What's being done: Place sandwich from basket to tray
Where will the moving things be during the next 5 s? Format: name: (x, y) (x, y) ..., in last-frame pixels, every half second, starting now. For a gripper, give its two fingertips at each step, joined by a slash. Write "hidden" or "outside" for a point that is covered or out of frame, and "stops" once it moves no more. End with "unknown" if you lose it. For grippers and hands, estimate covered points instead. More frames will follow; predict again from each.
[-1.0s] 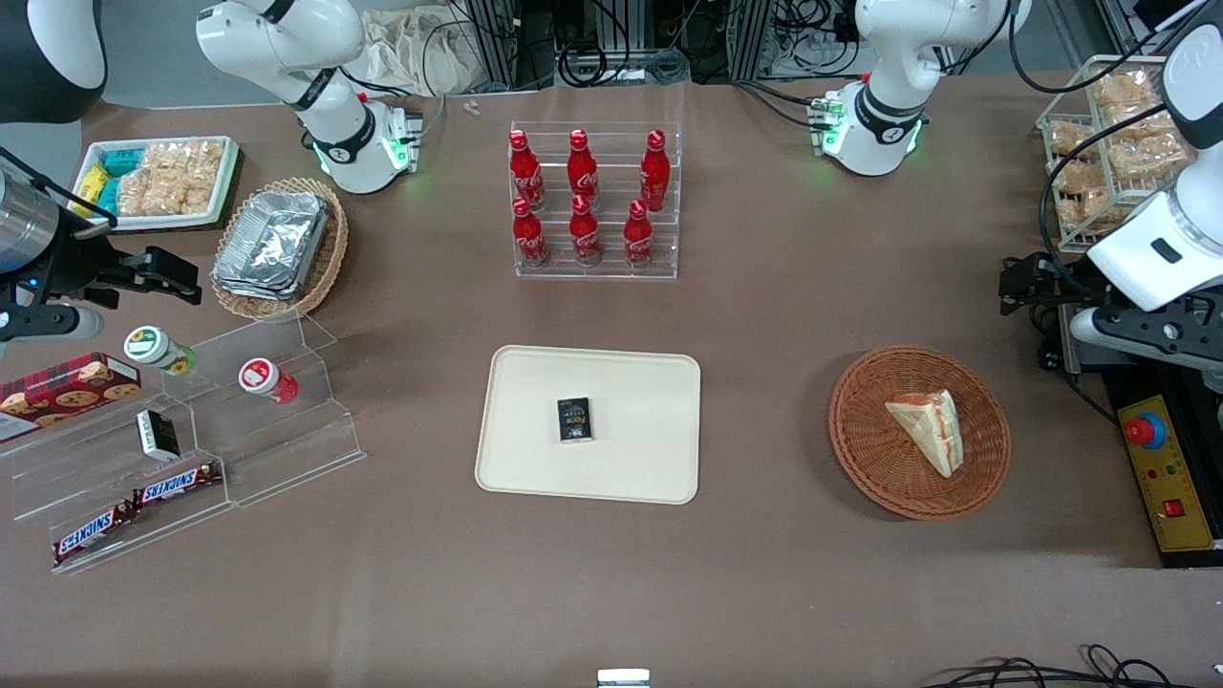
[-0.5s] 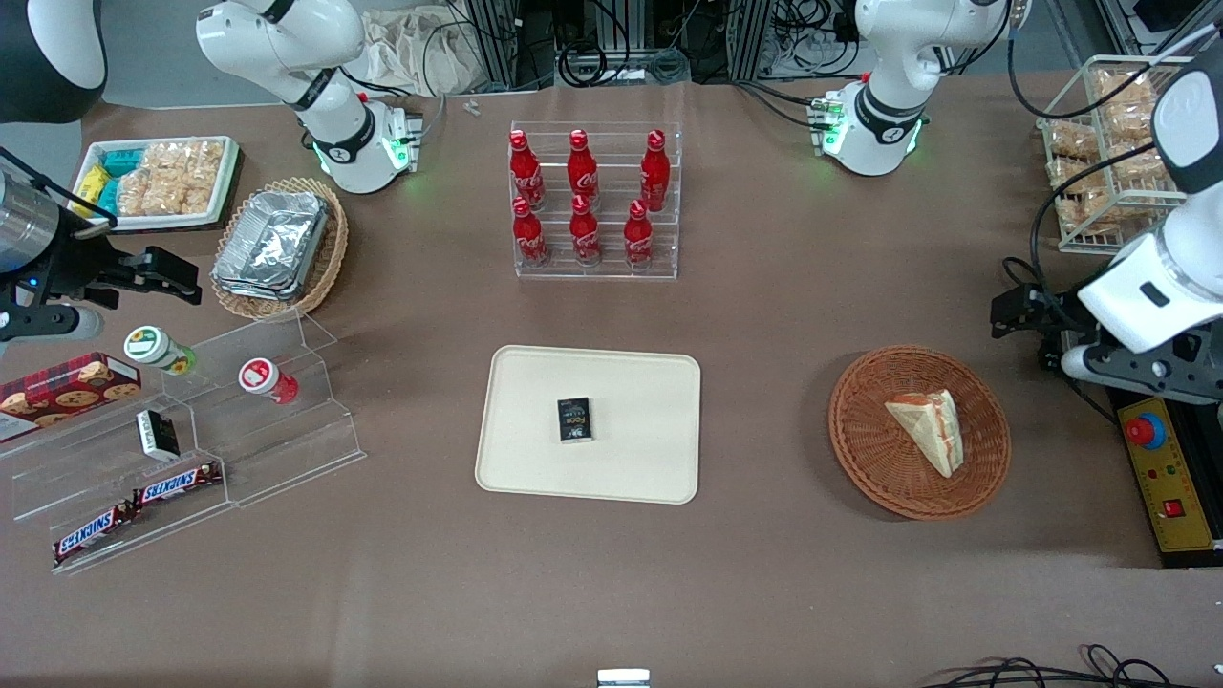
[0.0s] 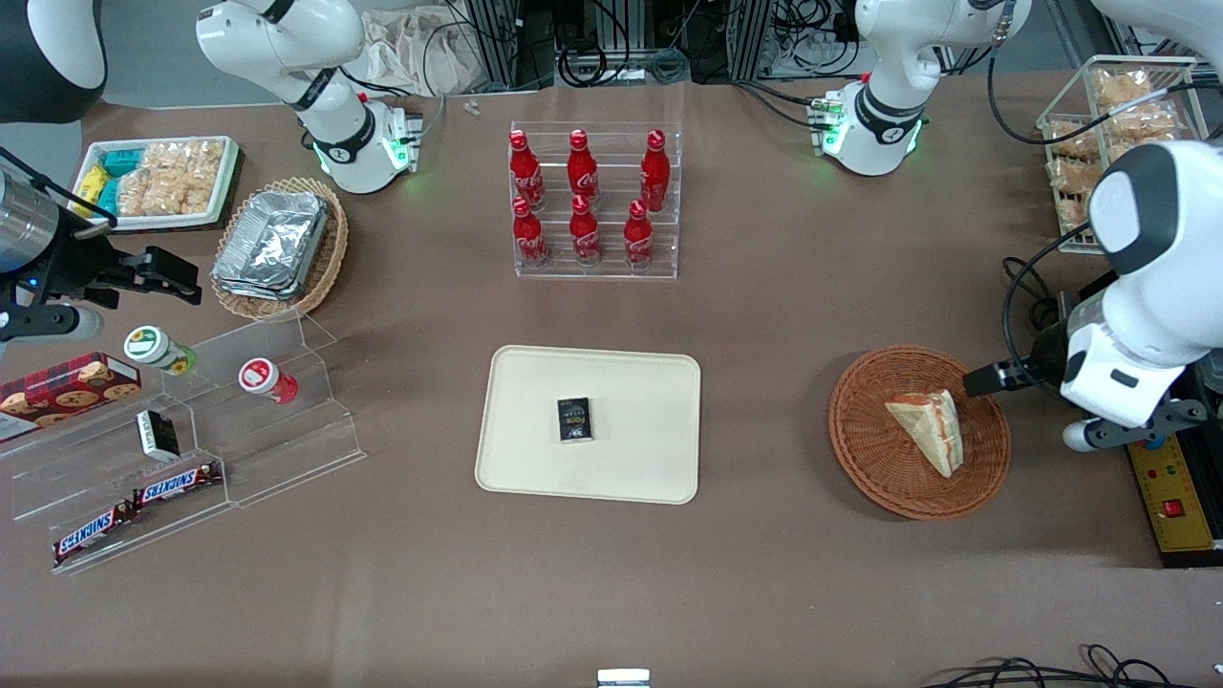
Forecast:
wrapped triangular sandwich: (931, 428) (931, 428) (931, 428) (931, 428) (933, 428) (938, 438) (931, 401) hidden (661, 436) stops
gripper: (973, 401)/(1036, 386) (950, 428)/(995, 397) (936, 438)/(975, 407) (930, 436)/(967, 405) (927, 436)/(952, 412) (936, 441)/(948, 428) (926, 401)/(938, 395) (729, 392)/(742, 391) (664, 425)/(675, 425) (646, 435)/(682, 436) (700, 417)/(762, 411)

